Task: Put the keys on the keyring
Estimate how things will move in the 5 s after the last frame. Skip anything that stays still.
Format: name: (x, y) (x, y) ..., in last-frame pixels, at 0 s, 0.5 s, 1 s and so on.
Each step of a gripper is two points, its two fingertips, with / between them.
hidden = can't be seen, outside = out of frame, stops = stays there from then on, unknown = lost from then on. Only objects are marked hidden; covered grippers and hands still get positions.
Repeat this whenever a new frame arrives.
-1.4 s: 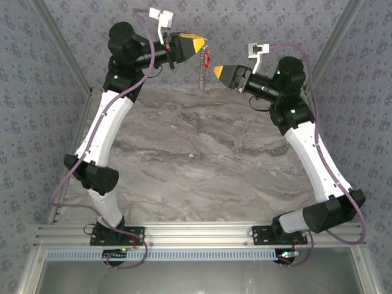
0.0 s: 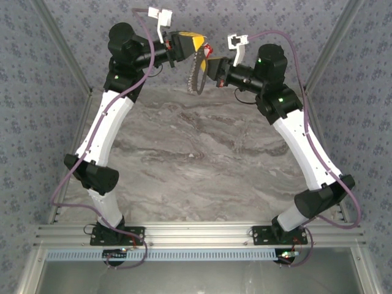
robot's right gripper: (202, 62)/(202, 62) (195, 61)/(195, 61) (190, 67)/(190, 67) (233, 59)/(236, 62) (221, 35)/(222, 37) (206, 42)/(207, 44) (219, 43)/(219, 45) (214, 41)/(214, 43) (207, 43)/(208, 44) (207, 43)/(207, 43) (203, 41)/(202, 42)

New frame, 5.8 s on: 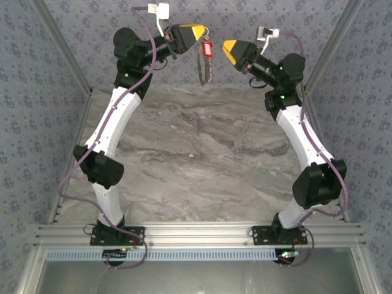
silver keyring: (205, 32) (204, 28) (203, 23) (205, 28) (207, 32) (210, 41) (212, 50) (209, 52) (210, 51) (212, 49) (213, 46)
grey metal plate with small rings: (205, 62) (202, 58) (200, 53) (203, 56) (205, 60) (210, 68) (213, 76) (210, 76) (209, 76) (208, 76) (212, 73)
key with red tag: (207, 49) (206, 45) (205, 41) (206, 45) (208, 49) (212, 57) (215, 66) (213, 67) (212, 66) (211, 64) (213, 61)
robot's left gripper: (202, 28)/(202, 28) (201, 21)/(201, 21) (201, 19)/(201, 19) (201, 23)/(201, 23) (201, 23)/(201, 23) (199, 34)/(200, 37) (201, 42)/(202, 45) (205, 46)/(205, 49) (209, 48)/(210, 50) (209, 48)/(209, 48) (212, 44)/(212, 44)
robot's right gripper: (225, 43)/(224, 47) (228, 17)/(227, 20) (209, 23)/(208, 25) (206, 23)/(205, 25) (206, 25)/(206, 25) (216, 39)/(216, 39) (214, 49)/(214, 49) (211, 50)/(211, 50) (211, 48)/(211, 48) (211, 47)/(211, 47) (229, 42)/(227, 44)

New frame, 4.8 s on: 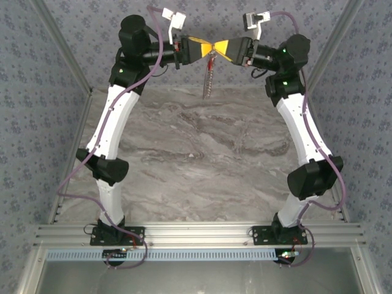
silver keyring: (213, 48) (214, 43) (213, 40) (213, 40) (213, 40) (212, 37) (212, 35) (214, 34) (216, 31) (215, 27) (214, 26)
grey metal plate with small rings: (209, 76) (214, 71) (211, 68) (213, 68) (202, 69) (197, 67) (201, 63) (211, 59) (211, 59) (206, 60) (209, 58)
key with red tag: (211, 62) (214, 59) (212, 58) (214, 56) (213, 54) (209, 53) (210, 52) (215, 53) (217, 50) (213, 46) (213, 45)
robot's left gripper: (210, 47)/(210, 47) (212, 40)/(212, 40) (211, 38)/(211, 38) (211, 38)/(211, 38) (211, 37)/(211, 37) (211, 36)/(211, 36) (209, 31)/(209, 31) (210, 31)/(210, 31) (213, 28)/(213, 28) (212, 23)/(212, 23) (212, 23)/(212, 23)
robot's right gripper: (216, 45)/(215, 46) (226, 45)/(224, 48) (216, 52)/(215, 54) (213, 58)/(214, 59) (211, 60)/(211, 60) (207, 59)/(207, 59) (201, 54)/(201, 54) (204, 56)/(204, 57) (242, 51)/(243, 53) (235, 27)/(235, 29) (220, 23)/(220, 24)

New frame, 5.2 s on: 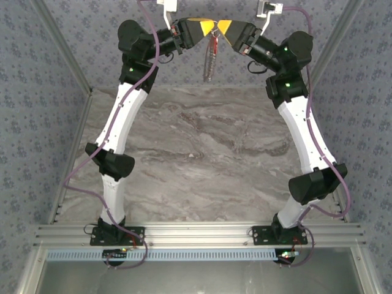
silver keyring: (214, 26) (214, 26) (221, 40) (222, 49) (218, 54) (218, 56) (220, 54) (221, 49) (221, 43) stops
grey metal plate with small rings: (211, 58) (212, 55) (219, 66) (219, 74) (216, 79) (215, 82) (214, 81) (217, 74) (221, 67) (219, 69) (212, 68)
key with red tag: (214, 45) (212, 43) (220, 56) (222, 64) (220, 69) (219, 70) (220, 67) (222, 63) (221, 59) (218, 58) (217, 56)
robot's left gripper: (212, 23)/(212, 23) (211, 22)/(211, 23) (206, 24)/(207, 28) (205, 41)/(207, 44) (208, 46)/(210, 49) (214, 51)/(215, 53) (217, 53)/(217, 53) (219, 46)/(219, 46) (218, 40)/(218, 40) (219, 41)/(219, 41) (220, 38)/(220, 38)
robot's right gripper: (219, 23)/(219, 25) (216, 24)/(216, 24) (225, 35)/(225, 35) (223, 51)/(223, 51) (219, 55)/(219, 55) (219, 54)/(219, 54) (220, 52)/(220, 52) (236, 49)/(236, 51) (230, 46)/(230, 48) (224, 49)/(224, 49) (225, 48)/(225, 48)

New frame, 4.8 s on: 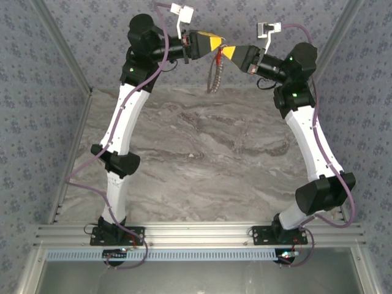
silver keyring: (222, 42) (222, 37) (222, 32) (222, 26) (228, 28) (228, 22) (227, 20) (224, 18) stops
grey metal plate with small rings: (216, 71) (206, 62) (206, 56) (205, 44) (212, 50) (235, 55) (237, 50) (209, 42) (217, 45) stops
key with red tag: (219, 57) (215, 54) (215, 50) (216, 44) (222, 45) hidden hidden (216, 34) (222, 34) stops
robot's left gripper: (219, 40)/(219, 40) (221, 36)/(221, 36) (220, 30)/(220, 30) (222, 25)/(222, 25) (227, 28)/(227, 28) (226, 19)/(226, 19) (224, 17)/(224, 17) (221, 14)/(221, 14) stops
robot's right gripper: (224, 50)/(224, 50) (221, 48)/(221, 48) (219, 42)/(219, 42) (216, 35)/(216, 35) (223, 39)/(223, 40) (239, 46)/(238, 49) (256, 18)/(255, 21) (219, 35)/(219, 35) (256, 14)/(256, 17) (233, 9)/(233, 13) (228, 12)/(228, 14)

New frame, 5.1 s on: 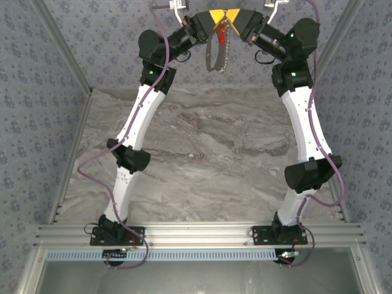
silver keyring: (225, 15) (227, 32) (229, 48) (223, 66) (221, 70) (224, 63) (223, 61) (221, 62) (220, 62) (221, 59) (222, 54)
grey metal plate with small rings: (217, 47) (219, 60) (221, 73) (218, 87) (221, 91) (227, 85) (224, 83) (216, 84) (216, 86) (218, 84) (218, 79)
key with red tag: (222, 34) (225, 49) (229, 64) (226, 81) (226, 84) (229, 77) (228, 74) (223, 76) (222, 77) (223, 74) (224, 70)
robot's left gripper: (221, 12)/(221, 12) (221, 15)/(221, 13) (207, 37)/(209, 36) (211, 58)/(212, 59) (214, 63)/(215, 64) (218, 65)/(220, 66) (218, 62)/(219, 63) (217, 59)/(218, 61) (218, 61)/(218, 61) (219, 60)/(219, 60) (222, 54)/(222, 54)
robot's right gripper: (228, 13)/(228, 14) (231, 17)/(231, 17) (235, 42)/(235, 42) (222, 69)/(222, 69) (223, 72)/(223, 72) (227, 60)/(228, 60) (227, 58)/(227, 58) (222, 60)/(222, 60) (221, 60)/(221, 60) (222, 59)/(222, 59) (251, 50)/(253, 53)

